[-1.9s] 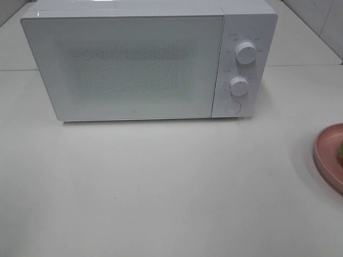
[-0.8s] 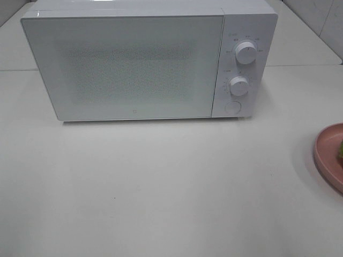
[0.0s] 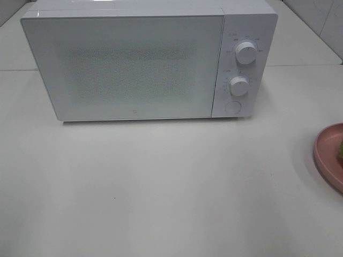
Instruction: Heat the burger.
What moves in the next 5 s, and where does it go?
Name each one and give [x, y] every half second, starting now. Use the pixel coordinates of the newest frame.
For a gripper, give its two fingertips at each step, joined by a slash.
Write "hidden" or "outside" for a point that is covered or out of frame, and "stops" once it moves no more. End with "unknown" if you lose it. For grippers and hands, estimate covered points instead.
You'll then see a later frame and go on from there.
black robot gripper: outside [340, 86]/[342, 80] [307, 97]/[312, 81] [278, 104]/[284, 94] [266, 121]/[270, 117] [250, 120]/[253, 117] [237, 114]/[238, 112] [232, 113]/[234, 110] [231, 112]/[233, 109] [228, 110]/[230, 107] [227, 108]/[229, 105]

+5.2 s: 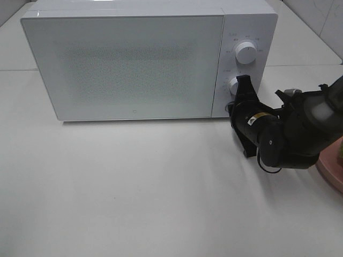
white microwave door: [130, 69] [130, 69] [130, 69] [120, 87] [100, 110] [77, 127] stops
black robot gripper: [228, 108]/[230, 105] [226, 108]/[229, 105] [226, 108]/[228, 104] [226, 108]/[228, 104] [226, 108]/[228, 104] [226, 108]/[228, 104] [227, 109]/[229, 105] [231, 111]/[233, 109] [240, 115]/[243, 111] [238, 122]/[246, 116] [246, 169]/[263, 171]

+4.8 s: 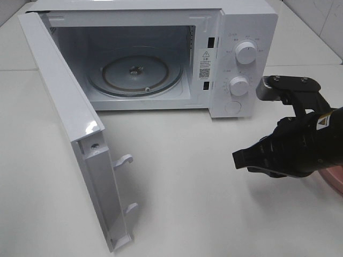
pink plate: [337, 158] [337, 158] [337, 158] [337, 158] [337, 161] [337, 165] [337, 164] [333, 154] [330, 159] [320, 162] [283, 157]
burger: hidden [341, 150] hidden hidden hidden hidden hidden hidden hidden [330, 131] [282, 126]
black robot gripper: [236, 165]/[250, 169] [260, 175]/[284, 174] [290, 169]/[310, 158] [294, 178]/[313, 166] [302, 181]/[316, 170] [312, 178]/[319, 170] [313, 178]/[320, 169] [311, 173]/[317, 164] [313, 184]/[319, 175] [311, 188]/[316, 179] [292, 183]/[295, 174]

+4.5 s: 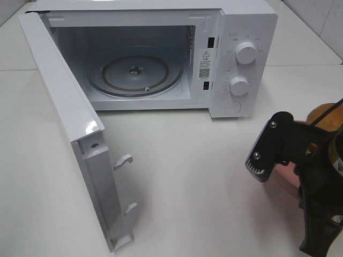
pink plate: [320, 162] [283, 157] [245, 153] [207, 144] [177, 135] [159, 128] [151, 118] [144, 108] [137, 99] [135, 93] [132, 85]
burger: [330, 131] [282, 126] [234, 121] [193, 111] [166, 103] [148, 99] [141, 89] [135, 79] [129, 70] [128, 66] [125, 58]
black robot gripper: [311, 188]/[316, 179] [292, 183]/[295, 174] [272, 179]/[274, 169] [248, 171]/[248, 161] [213, 161]/[213, 152] [187, 147]/[188, 138] [178, 137]/[178, 128] [169, 126]/[169, 117] [160, 116]/[161, 108] [156, 109]/[157, 101] [151, 99]/[151, 92]

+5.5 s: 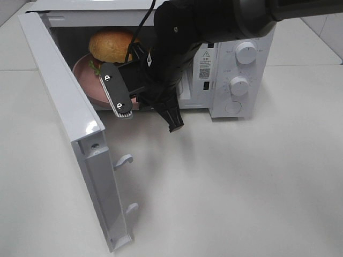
pink plate: [122, 79] [123, 71] [126, 66] [130, 67] [133, 67] [134, 65] [132, 64] [130, 67] stops
burger: [115, 55] [117, 50] [123, 47] [126, 48] [130, 48] [131, 47] [129, 46] [127, 48] stops
black robot gripper: [139, 94]/[140, 87] [137, 86]/[137, 79] [137, 81]/[138, 75] [140, 82]/[140, 76] [142, 81]/[142, 75] [142, 80]/[143, 74] [140, 79]/[140, 73] [137, 83]/[138, 75] [141, 89]/[140, 75] [144, 95]/[143, 76] [147, 97]/[149, 80]

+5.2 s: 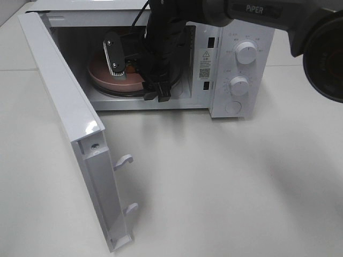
black robot gripper: [148, 97]/[153, 83] [157, 103]/[172, 99] [176, 115]/[195, 110] [205, 130]/[231, 124] [242, 140]/[270, 135] [290, 145]/[317, 140] outside outside outside outside outside

